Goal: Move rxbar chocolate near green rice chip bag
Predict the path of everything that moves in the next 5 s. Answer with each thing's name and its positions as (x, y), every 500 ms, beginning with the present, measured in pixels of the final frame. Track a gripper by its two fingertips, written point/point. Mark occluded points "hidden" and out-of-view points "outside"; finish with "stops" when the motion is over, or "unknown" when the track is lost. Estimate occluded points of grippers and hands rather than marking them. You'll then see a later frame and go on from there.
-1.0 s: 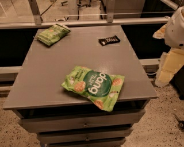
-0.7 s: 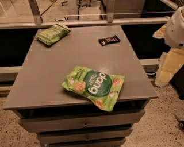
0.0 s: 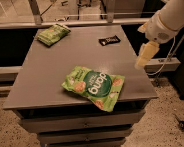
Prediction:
black rxbar chocolate bar: (110, 40) (110, 40) (110, 40) (110, 40) (109, 40) (109, 40) (106, 40) (102, 41) (98, 41) (104, 50) (112, 62)
robot gripper: (138, 67)/(139, 30) (123, 54)/(128, 24) (117, 47)/(127, 23) (113, 44)/(126, 24) (110, 43)/(121, 29) (108, 42)/(113, 35) (106, 42)/(109, 36) (104, 41)/(106, 35) (101, 41)/(103, 35) (108, 49)/(109, 42) (116, 60)/(116, 51)

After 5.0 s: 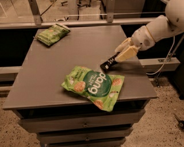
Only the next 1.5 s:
black rxbar chocolate bar: (112, 62) (120, 66) (124, 69) (125, 71)
robot gripper: (116, 60)/(116, 51) (125, 65)/(124, 56) (129, 68)/(127, 58) (130, 70)/(128, 60)

